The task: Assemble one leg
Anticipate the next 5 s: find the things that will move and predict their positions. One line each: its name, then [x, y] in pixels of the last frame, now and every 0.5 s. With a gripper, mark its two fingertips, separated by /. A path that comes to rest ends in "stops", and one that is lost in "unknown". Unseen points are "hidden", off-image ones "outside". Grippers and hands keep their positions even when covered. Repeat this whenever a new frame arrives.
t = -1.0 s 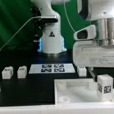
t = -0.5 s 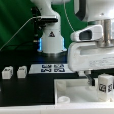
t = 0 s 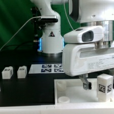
white leg with tags: [105, 88] [100, 89] [102, 89] [104, 89] [105, 89] [105, 89] [106, 89] [106, 89] [105, 89] stops
white square tabletop: [85, 92] [81, 91] [84, 92] [85, 92] stops
gripper: [90, 89]/[108, 84] [95, 87]/[105, 86] [96, 87]/[107, 87] [101, 86]/[108, 89] [102, 86]/[108, 89] [98, 85]/outside [96, 86]/outside [100, 86]/outside [101, 85]/[111, 87] [104, 84]/[107, 88] [105, 84]/[105, 89]

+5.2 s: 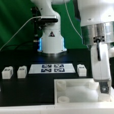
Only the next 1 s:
gripper: [105, 83]/[105, 90] [107, 76]/[109, 82] [109, 73]/[112, 79]

